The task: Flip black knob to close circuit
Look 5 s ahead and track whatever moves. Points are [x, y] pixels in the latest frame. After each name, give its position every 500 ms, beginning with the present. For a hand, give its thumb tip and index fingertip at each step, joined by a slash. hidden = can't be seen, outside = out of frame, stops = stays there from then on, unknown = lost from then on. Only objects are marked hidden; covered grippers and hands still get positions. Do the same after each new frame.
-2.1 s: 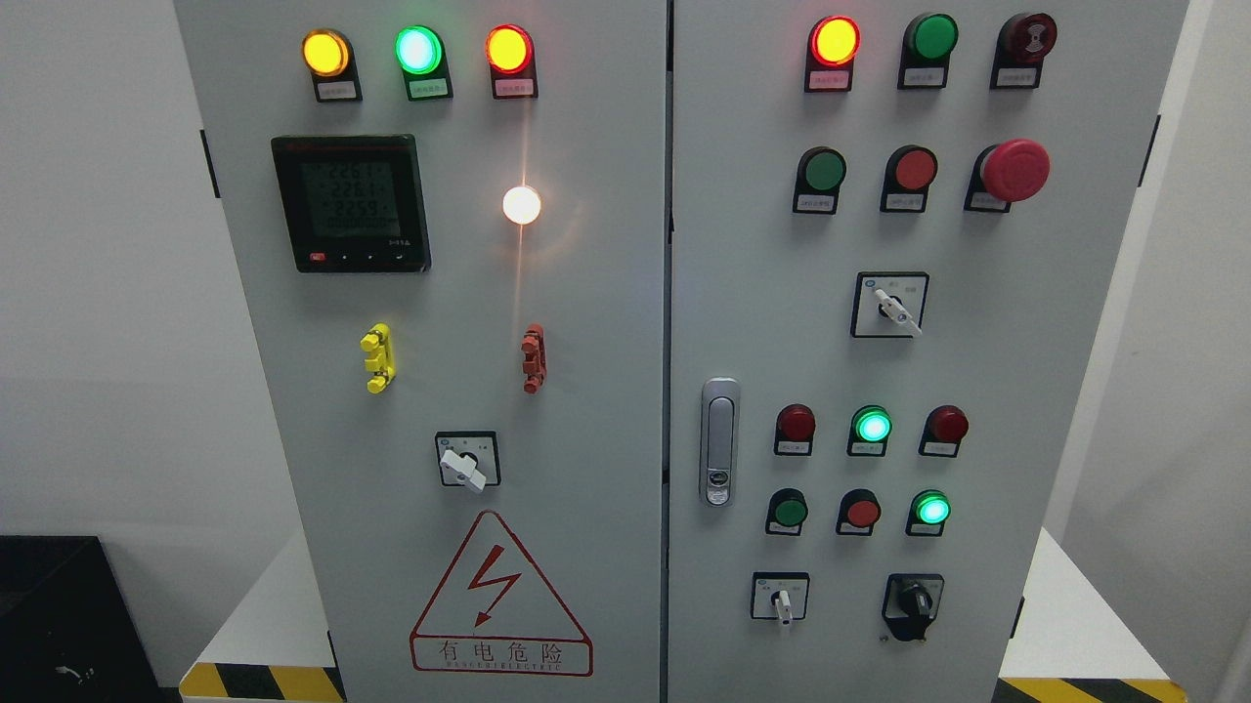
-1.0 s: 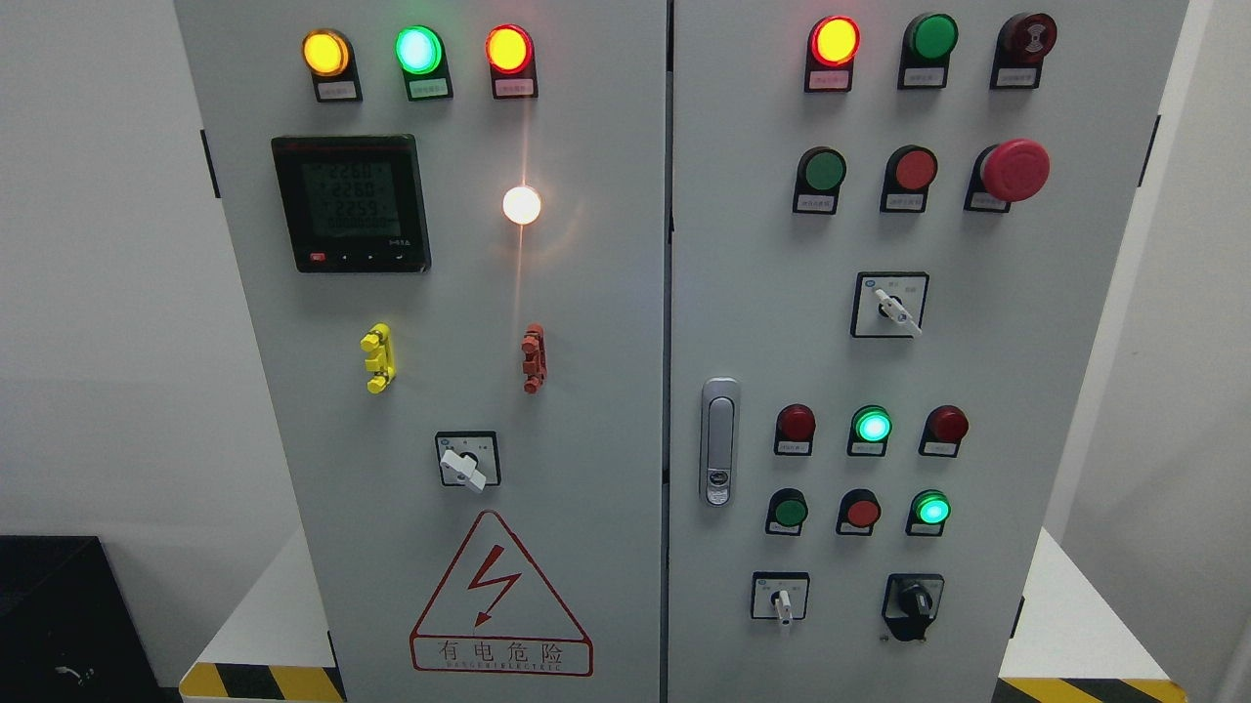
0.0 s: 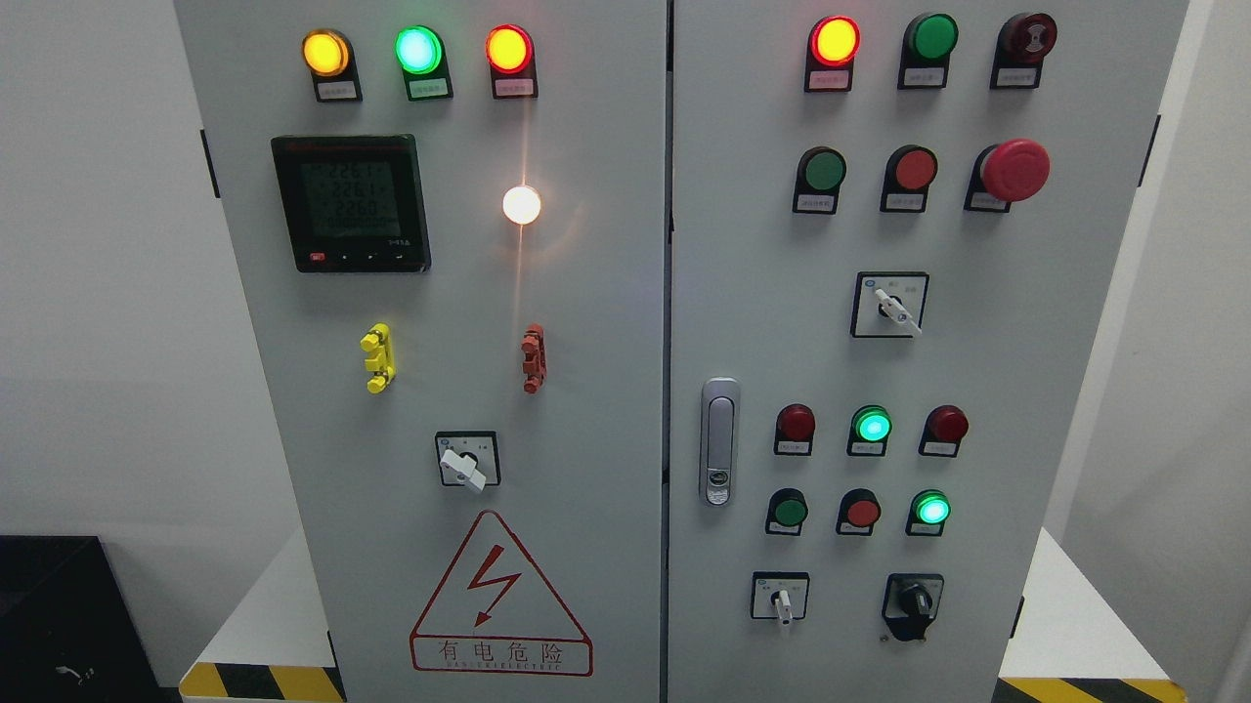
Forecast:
robot hand: outside outside outside outside outside outside outside outside [876, 669]/[947, 696] [880, 635]/[950, 680] [891, 625]/[960, 668]

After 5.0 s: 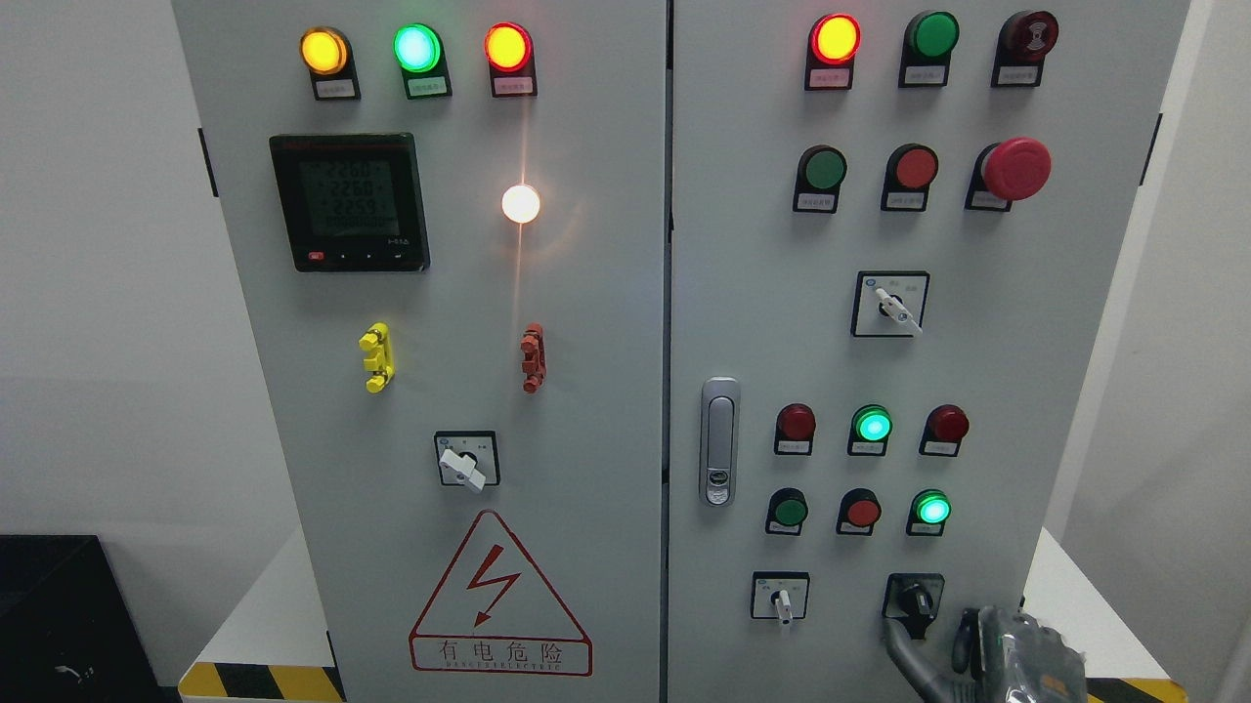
robot hand: [891, 625]/[960, 668] [897, 627]/[970, 668] [905, 629]/[977, 668] [916, 632]/[987, 667] [925, 635]/[995, 666] [926, 635]/[997, 666] [923, 633]/[991, 664] [899, 627]/[970, 670] [880, 656]/[952, 695] [889, 695]/[950, 701] outside

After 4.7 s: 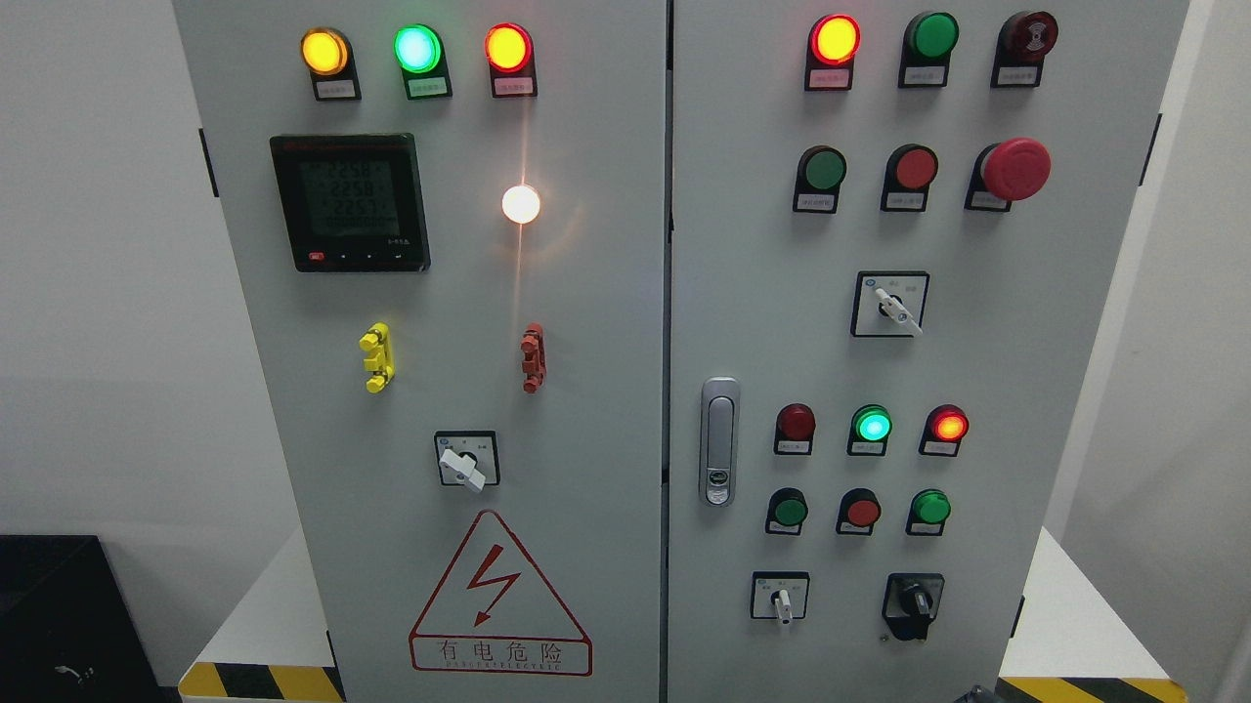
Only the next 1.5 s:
robot hand: [899, 701]/[958, 701] outside outside [954, 681]/[1016, 701]

